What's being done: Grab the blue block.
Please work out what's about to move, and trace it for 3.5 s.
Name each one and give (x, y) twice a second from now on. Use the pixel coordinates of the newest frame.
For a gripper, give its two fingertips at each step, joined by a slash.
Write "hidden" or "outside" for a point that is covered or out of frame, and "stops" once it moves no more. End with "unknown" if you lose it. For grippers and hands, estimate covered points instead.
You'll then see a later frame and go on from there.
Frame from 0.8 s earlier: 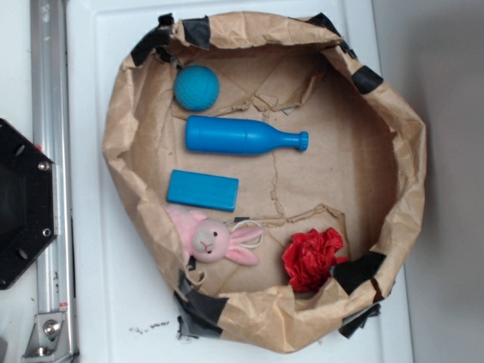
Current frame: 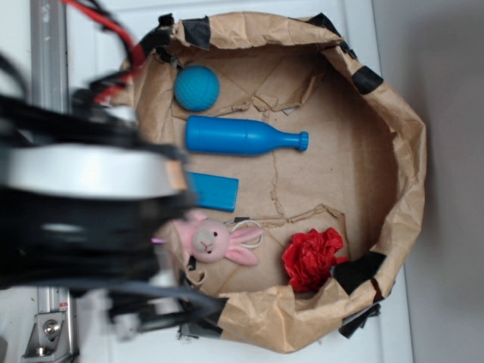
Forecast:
blue block: (203, 191) (203, 191) (203, 191) (193, 197) (184, 204) (200, 184) (215, 164) (231, 143)
pink plush bunny: (207, 237) (207, 237) (206, 241) (195, 239) (184, 236) (192, 218) (200, 200) (208, 181)
blue plastic bottle: (240, 136) (240, 136) (240, 136) (261, 130) (282, 124) stops
teal dimpled ball: (197, 88) hidden (197, 88) (215, 76) (234, 64) hidden hidden hidden
red crumpled paper: (312, 259) (312, 259) (312, 259) (301, 261) (290, 262) (292, 264) stops
robot's right gripper: (126, 151)/(148, 253) (182, 113)/(215, 188) (206, 135)/(229, 201) (212, 161)/(225, 226) (203, 183)/(204, 245) (184, 169)/(187, 219) (221, 135)/(226, 188) (271, 110)/(276, 172)

